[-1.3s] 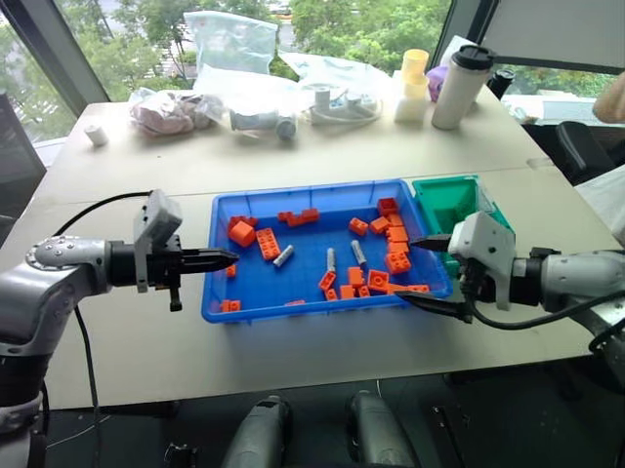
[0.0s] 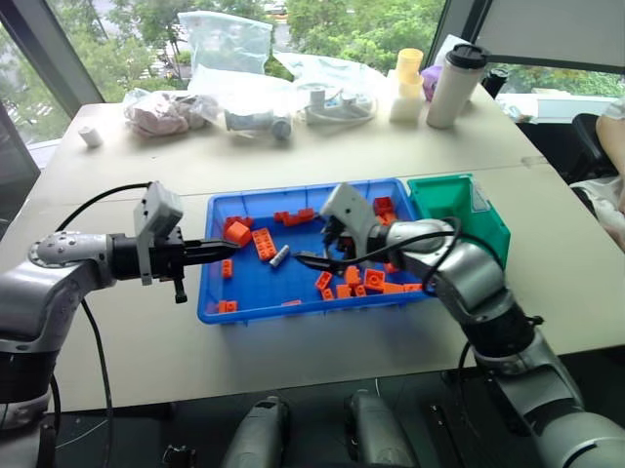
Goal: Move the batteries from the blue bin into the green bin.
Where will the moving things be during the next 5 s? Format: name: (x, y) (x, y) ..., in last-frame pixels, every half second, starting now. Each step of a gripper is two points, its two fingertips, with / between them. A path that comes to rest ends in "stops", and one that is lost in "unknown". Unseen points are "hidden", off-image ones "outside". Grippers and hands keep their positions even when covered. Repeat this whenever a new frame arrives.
gray battery: (279, 255) (281, 255) (279, 255) (331, 237) (418, 207) (455, 232) (456, 244) (456, 244) (455, 243) hidden (454, 242)
gray battery: hidden hidden hidden hidden (327, 259) (329, 259) (330, 259) (330, 259) (332, 259) (345, 221) hidden
gray battery: hidden hidden hidden hidden (355, 252) (357, 252) (357, 252) hidden hidden (373, 248) (373, 248)
left gripper: (239, 248)/(237, 245) (238, 249)/(236, 246) (238, 252)/(236, 249) (248, 253)/(246, 250) (264, 251)/(262, 248) (277, 246)/(275, 243) (279, 245)/(277, 242) (275, 252)/(273, 249) (274, 256)/(272, 253) (273, 257)/(271, 254) (282, 254)/(280, 251)
right gripper: (293, 256)/(321, 231) (274, 265)/(294, 239) (268, 272)/(285, 246) (318, 252)/(333, 232) (406, 213)/(417, 203) (444, 221)/(468, 204) (382, 214)/(414, 195) (325, 258)/(351, 233) (325, 268)/(336, 253) (343, 227)/(348, 218) (423, 233)/(440, 215)

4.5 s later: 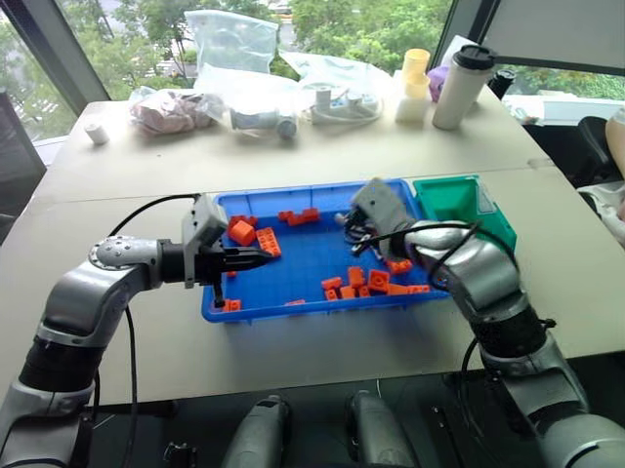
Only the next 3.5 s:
gray battery: (345, 221) hidden hidden (472, 248) stops
gray battery: (373, 248) (373, 248) (374, 248) (374, 248) (387, 230) (410, 200) (457, 218) (460, 253)
left gripper: (273, 257)/(271, 254) (282, 254)/(280, 251) (285, 253)/(283, 250) (284, 255)/(282, 252) (284, 253)/(282, 250) (286, 250)/(284, 247) (290, 248)/(288, 245) (292, 248)/(290, 245)
right gripper: (343, 227)/(348, 218) (423, 233)/(440, 215) (393, 223)/(419, 202) (350, 243)/(375, 221) (368, 240)/(385, 223) (400, 206)/(406, 197) (442, 203)/(458, 190) (439, 211)/(471, 193)

